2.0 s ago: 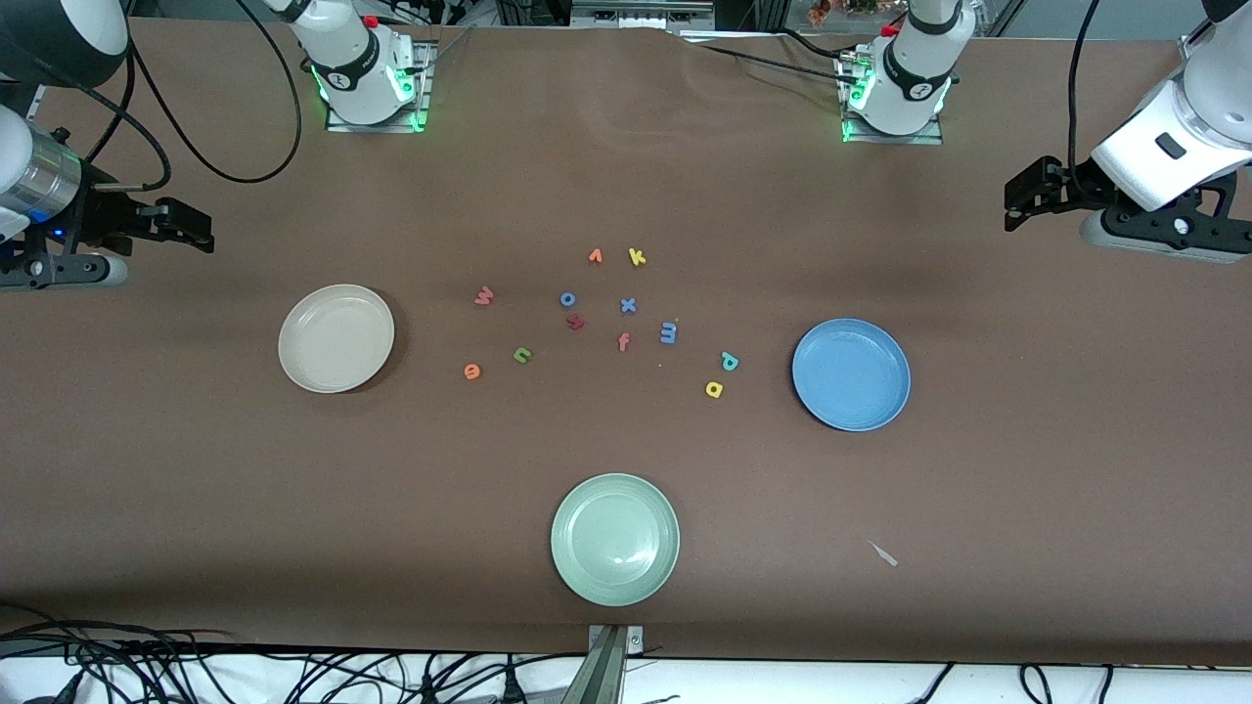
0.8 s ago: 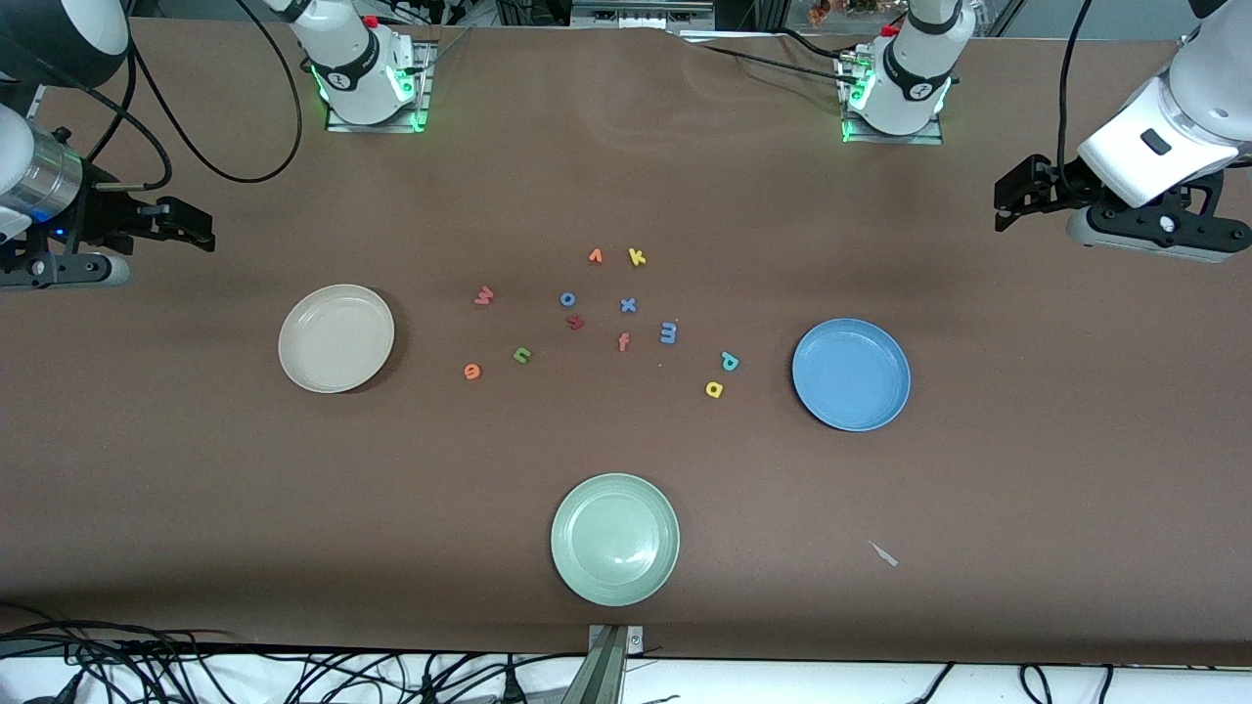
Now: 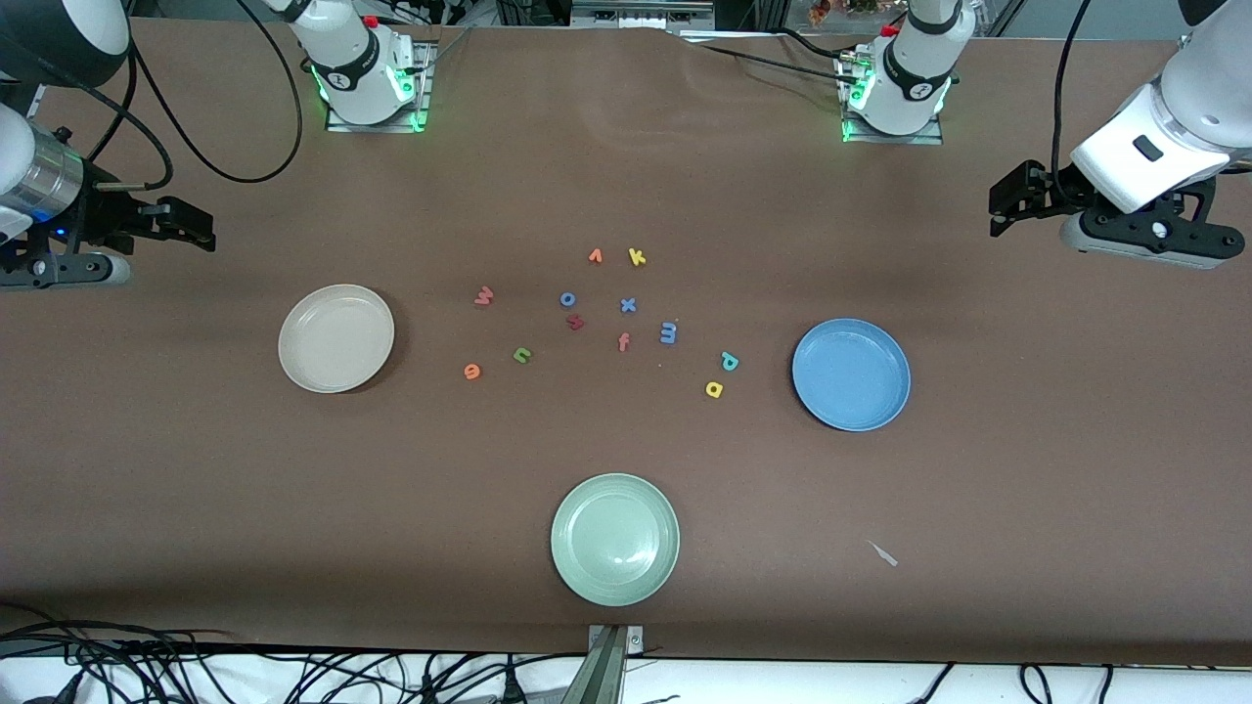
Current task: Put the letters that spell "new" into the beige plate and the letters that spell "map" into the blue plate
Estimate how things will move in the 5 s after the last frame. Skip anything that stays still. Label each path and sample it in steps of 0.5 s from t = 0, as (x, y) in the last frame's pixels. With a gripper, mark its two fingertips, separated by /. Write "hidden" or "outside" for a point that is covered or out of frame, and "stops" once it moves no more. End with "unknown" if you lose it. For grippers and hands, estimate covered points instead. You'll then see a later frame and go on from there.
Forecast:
robot's left gripper: (996, 228)/(1077, 242) (995, 229)/(1076, 243) (994, 230)/(1075, 244) (993, 231)/(1074, 245) (993, 231)/(1073, 245) (993, 231)/(1073, 245) (996, 231)/(1076, 245) (981, 236)/(1059, 251) (879, 288)/(945, 310) (747, 351)/(800, 375) (701, 371)/(748, 394)

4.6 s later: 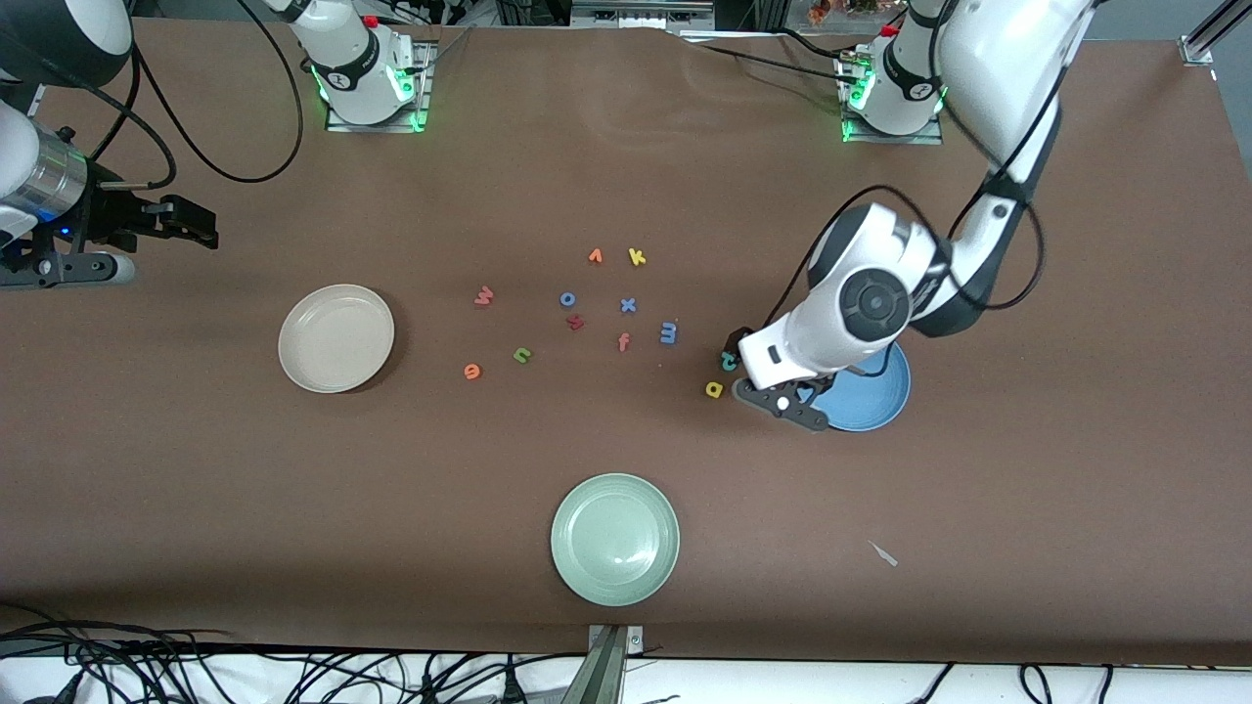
yellow letter a: (714, 389) hidden hidden hidden hidden hidden hidden (833, 387) stops
robot's left gripper: (739, 357)/(791, 381) (701, 371)/(747, 395) (686, 364)/(730, 389) (705, 379)/(730, 394) (731, 395)/(745, 403) (851, 394)/(865, 403) (820, 372)/(847, 394) (729, 350)/(780, 366) (706, 356)/(756, 364) (711, 357)/(751, 363) (724, 361)/(740, 364)
robot's right gripper: (139, 246)/(213, 242) (166, 252)/(239, 245) (284, 296)/(349, 278) (373, 337)/(432, 326) (424, 355)/(476, 346) (438, 354)/(487, 346) (442, 364)/(490, 354) (448, 370)/(490, 361) (452, 374)/(490, 366) (457, 374)/(486, 368) (462, 374)/(478, 371)

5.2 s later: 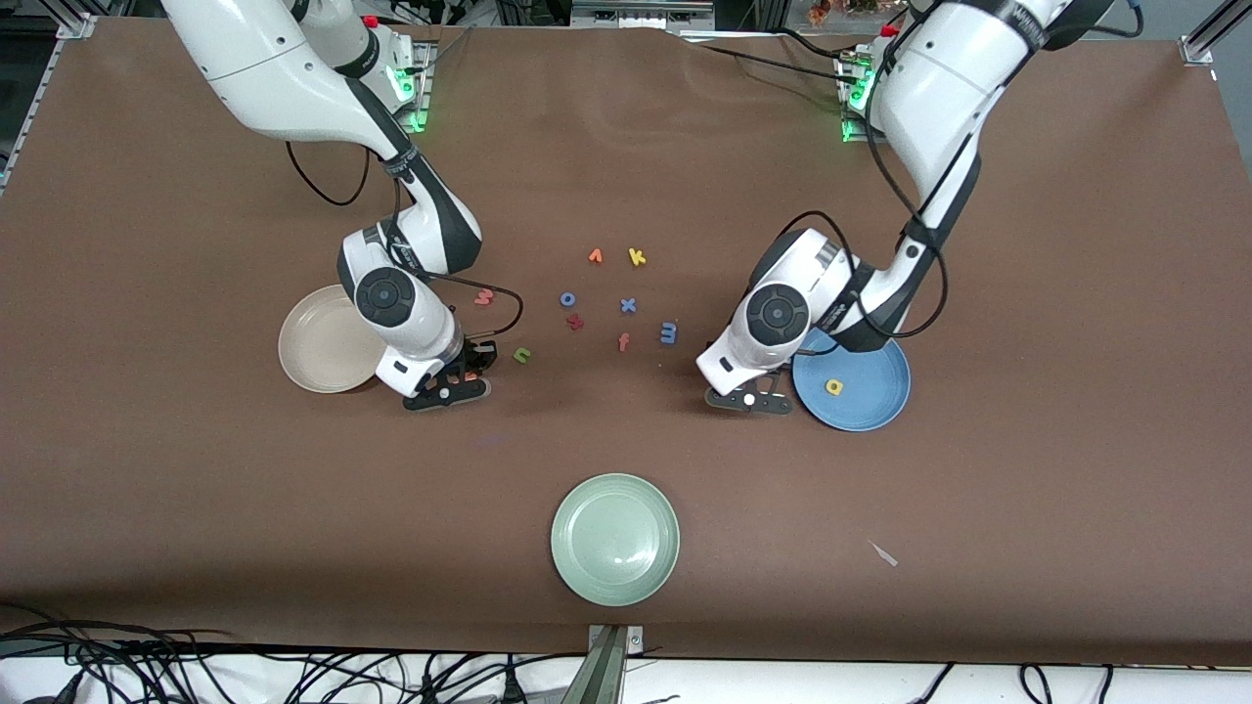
orange letter e: (472, 372) hidden hidden hidden (358, 344) stops
robot's left gripper: (733, 363)/(748, 365) (816, 360)/(832, 364) (811, 347)/(843, 359) (743, 338)/(794, 357) (654, 319)/(702, 333) (645, 325)/(691, 339) (668, 327)/(685, 333) (727, 349)/(744, 355) (838, 372)/(854, 381) (835, 358)/(871, 379) (852, 363)/(911, 392)
robot's right gripper: (462, 374)/(477, 371) (438, 362)/(454, 359) (369, 345)/(385, 342) (339, 340)/(367, 335) (360, 313)/(412, 322) (421, 282)/(465, 306) (450, 280)/(490, 306) (466, 284)/(504, 308) (473, 288)/(504, 308) (479, 293)/(500, 306) (484, 297)/(495, 304)

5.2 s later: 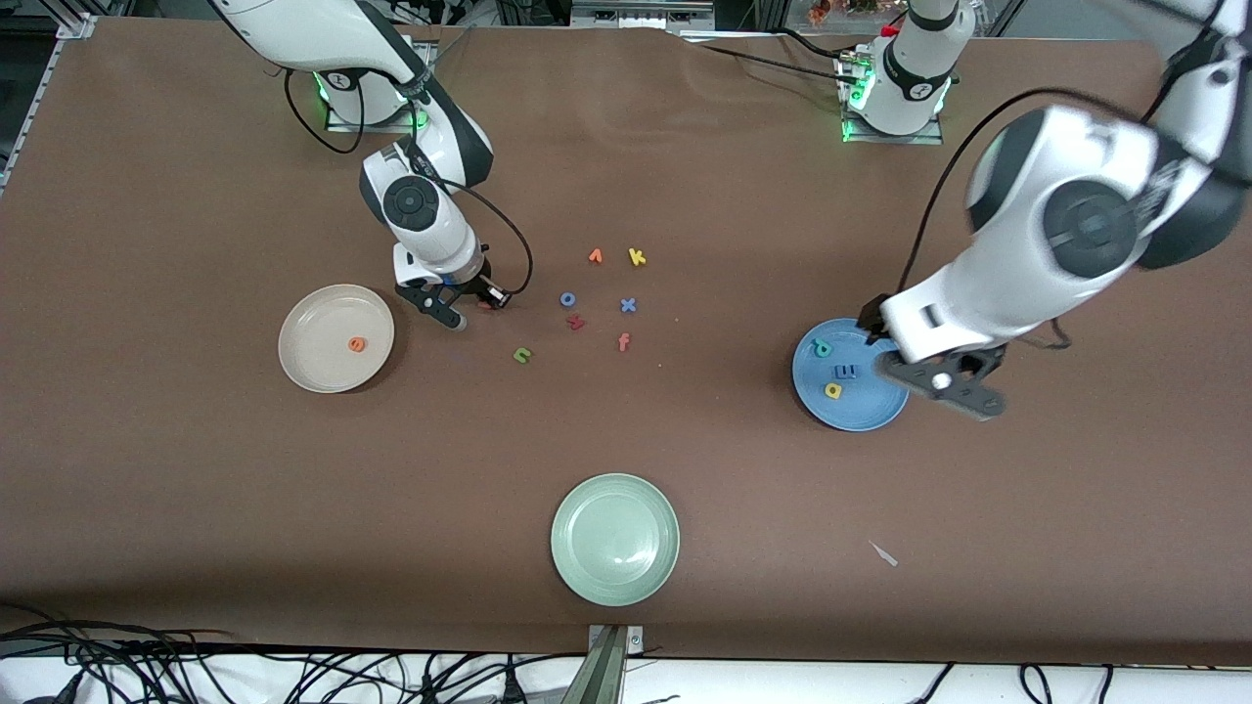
red letter w: (483, 295) hidden hidden hidden hidden hidden (374, 325) stops
robot's left gripper: (877, 336)/(944, 363) (1017, 300)/(1097, 313) (1039, 228)/(1122, 240) (1018, 245)/(1098, 258) (1015, 249)/(1095, 262) (998, 265)/(1075, 280) (1000, 267)/(1077, 281) (1009, 274)/(1088, 287) (988, 272)/(1066, 288) stops
robot's right gripper: (484, 297)/(495, 304) (453, 295)/(466, 301) (372, 314)/(387, 316) (341, 319)/(375, 324) (375, 323)/(426, 335) (459, 332)/(505, 352) (502, 341)/(545, 363) (505, 346)/(544, 366) (512, 352)/(538, 365) stops

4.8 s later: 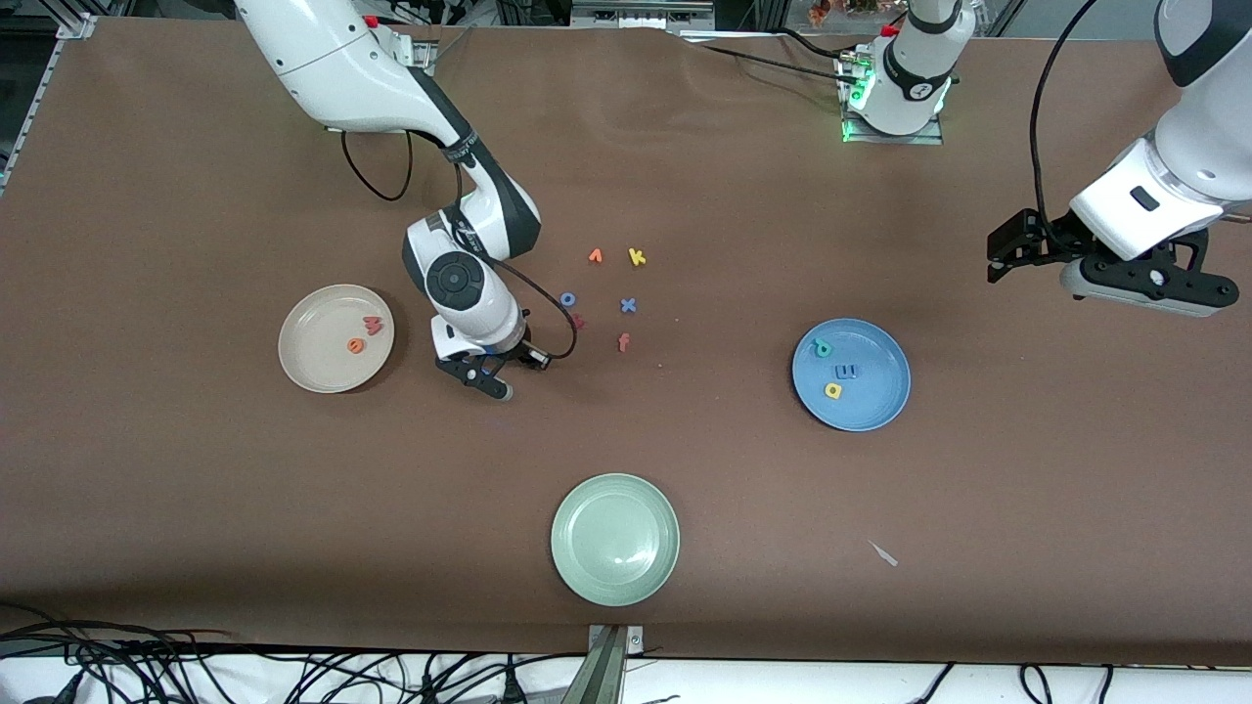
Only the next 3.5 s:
robot's right gripper: (520, 357)/(532, 363) (485, 357)/(498, 363) (380, 346)/(396, 348) (311, 345)/(342, 349) (301, 324)/(362, 329) (288, 287)/(355, 287) (242, 238)/(314, 233) (164, 222)/(238, 226)

